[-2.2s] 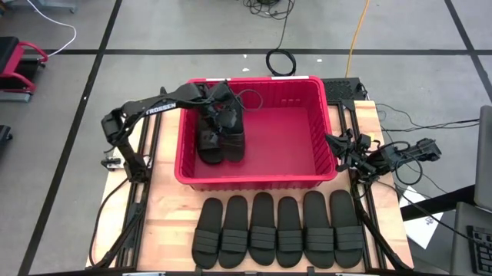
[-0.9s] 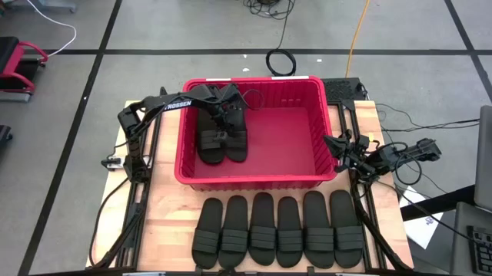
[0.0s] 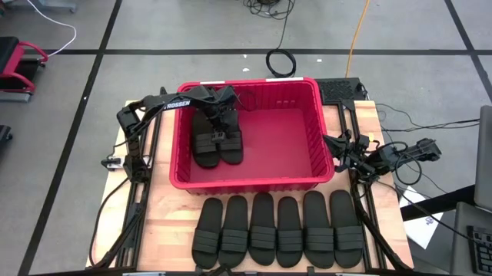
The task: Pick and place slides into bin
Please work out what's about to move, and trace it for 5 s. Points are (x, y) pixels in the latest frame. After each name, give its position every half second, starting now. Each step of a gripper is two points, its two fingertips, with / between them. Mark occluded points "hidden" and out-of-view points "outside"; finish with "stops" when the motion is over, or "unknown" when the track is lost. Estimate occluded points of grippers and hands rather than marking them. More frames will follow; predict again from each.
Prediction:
robot's left gripper: (229, 138)/(229, 138) (228, 134)/(228, 138) (235, 126)/(235, 133) (228, 130)/(227, 136) (227, 134)/(226, 139) (228, 140)/(228, 140) (225, 139)/(225, 139) (226, 136)/(225, 139) (226, 129)/(225, 134) (234, 142)/(234, 143) (236, 155)/(236, 155)

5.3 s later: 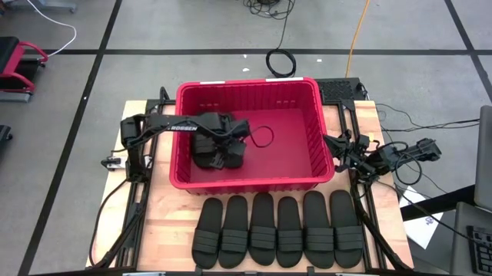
robot's left gripper: (230, 157)/(230, 157) (229, 151)/(229, 151) (216, 155)/(216, 155) (202, 160)/(202, 160) (205, 154)/(205, 154) (248, 136)/(248, 136) (249, 148)/(249, 148) (243, 148)/(243, 148) (252, 121)/(252, 121) (241, 130)/(241, 130) (244, 129)/(244, 129)

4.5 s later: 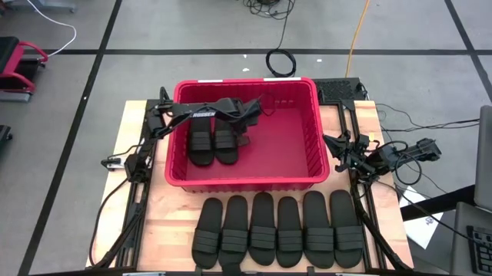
robot's left gripper: (241, 130)/(241, 130) (244, 129)/(244, 129) (244, 95)/(244, 95) (192, 92)/(192, 92) (184, 97)/(184, 98) (196, 94)/(196, 94) (186, 126)/(186, 126) (190, 148)/(190, 148) (175, 142)/(175, 142) (179, 144)/(179, 144) (174, 151)/(174, 151)
robot's right gripper: (323, 138)/(323, 138) (323, 138)/(323, 138) (323, 138)/(323, 138) (323, 137)/(323, 137) (324, 137)/(324, 137) (329, 133)/(329, 133) (332, 131)/(332, 131) (336, 127)/(336, 127) (340, 122)/(340, 122) stops

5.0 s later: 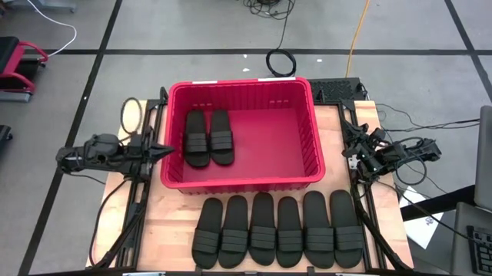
robot's left gripper: (174, 151)/(174, 151) (175, 153)/(175, 153) (175, 153)/(175, 153) (175, 153)/(175, 154) (175, 153)/(175, 153) (175, 153)/(175, 154) (175, 151)/(175, 153) (166, 140)/(166, 141) (179, 152)/(179, 154) (201, 164)/(201, 165) (181, 223)/(180, 225)
robot's right gripper: (340, 122)/(340, 122) (342, 123)/(342, 123) (344, 124)/(344, 124) (346, 124)/(346, 124) (346, 125)/(346, 125) (346, 129)/(346, 129) (342, 131)/(342, 131) stops

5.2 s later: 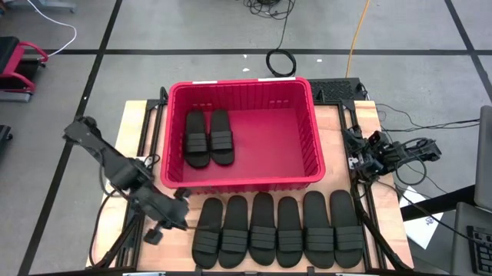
black slide sandal: (208, 234) (208, 234) (208, 234) (207, 234) (206, 237) (204, 240) (213, 193) (224, 134) (233, 102) (239, 108) (246, 123)
robot's left gripper: (187, 230)/(186, 232) (200, 222)/(197, 229) (206, 228)/(200, 243) (205, 232)/(201, 245) (209, 232)/(204, 245) (204, 254)/(203, 255) (207, 233)/(207, 233) (221, 131)/(221, 131) (228, 120)/(228, 120) (238, 124)/(238, 124) (247, 136)/(247, 136)
robot's right gripper: (341, 132)/(341, 132) (342, 134)/(342, 134) (342, 139)/(342, 139) (340, 141)/(340, 141) (339, 142)/(339, 142) (338, 143)/(338, 143) (337, 143)/(337, 143) (333, 145)/(333, 145) (333, 141)/(333, 141) (336, 132)/(336, 132) (336, 132)/(336, 132)

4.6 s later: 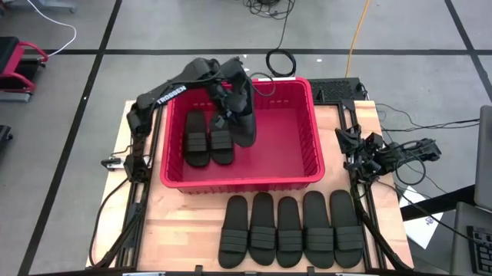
black slide sandal: (241, 110) (247, 126) (251, 138) (250, 141) stops
robot's left gripper: (239, 126)/(239, 126) (250, 139)/(250, 139) (246, 150)/(246, 150) (248, 150)/(248, 150) (246, 149)/(246, 149) (249, 146)/(248, 147) (249, 141)/(246, 150) (253, 131)/(250, 142) (257, 144)/(256, 146) (238, 126)/(238, 126) (215, 190)/(215, 190)
robot's right gripper: (336, 132)/(336, 132) (336, 132)/(336, 132) (336, 132)/(336, 132) (336, 131)/(336, 131) (336, 131)/(336, 131) (336, 131)/(336, 131) (336, 131)/(336, 131) (336, 131)/(336, 131) (335, 132)/(335, 132) (337, 135)/(337, 135) (336, 147)/(336, 147)

